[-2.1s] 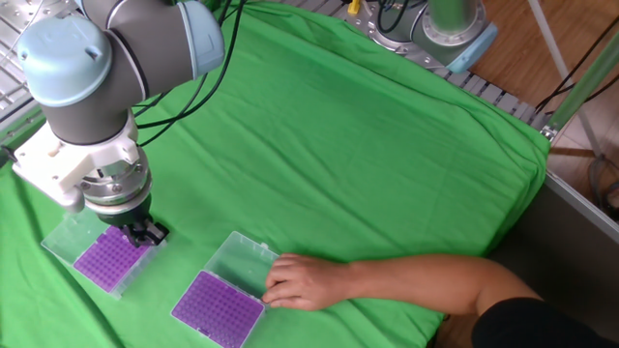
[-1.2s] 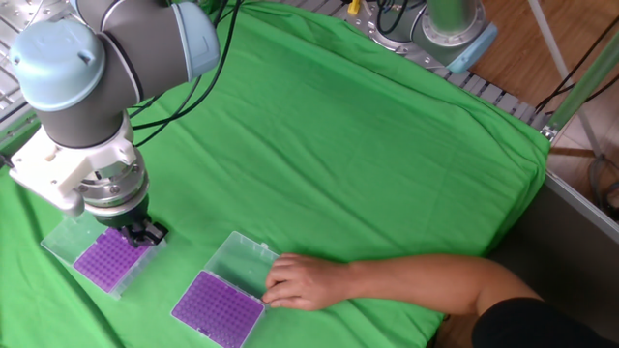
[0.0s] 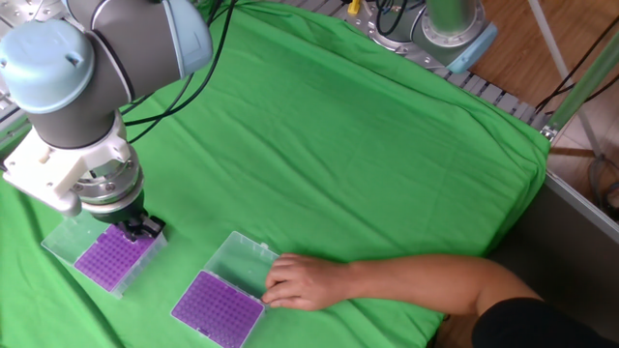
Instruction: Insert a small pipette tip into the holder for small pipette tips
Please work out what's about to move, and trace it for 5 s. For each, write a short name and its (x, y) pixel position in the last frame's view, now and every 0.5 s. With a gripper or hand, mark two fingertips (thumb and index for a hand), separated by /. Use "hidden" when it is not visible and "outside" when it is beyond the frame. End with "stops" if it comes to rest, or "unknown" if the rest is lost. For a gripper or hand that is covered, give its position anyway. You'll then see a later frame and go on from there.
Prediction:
clear box with empty purple tip rack: (231, 289) (234, 276) (232, 281) stops
human hand: (270, 304)/(263, 299) (272, 297)/(264, 295) (235, 260)/(221, 250) (189, 243)/(171, 233) (215, 233)/(203, 222) outside outside outside outside (311, 246)/(325, 262) (306, 249)/(319, 264)
gripper: (139, 236)/(133, 233) (141, 228)/(138, 226) (140, 227)/(140, 227) (141, 230)/(140, 230) (140, 232)/(140, 232) (140, 233)/(140, 232) (139, 228)/(138, 228) (135, 228)/(134, 228) (134, 231)/(134, 231) (135, 231)/(134, 230) (141, 222)/(141, 222)

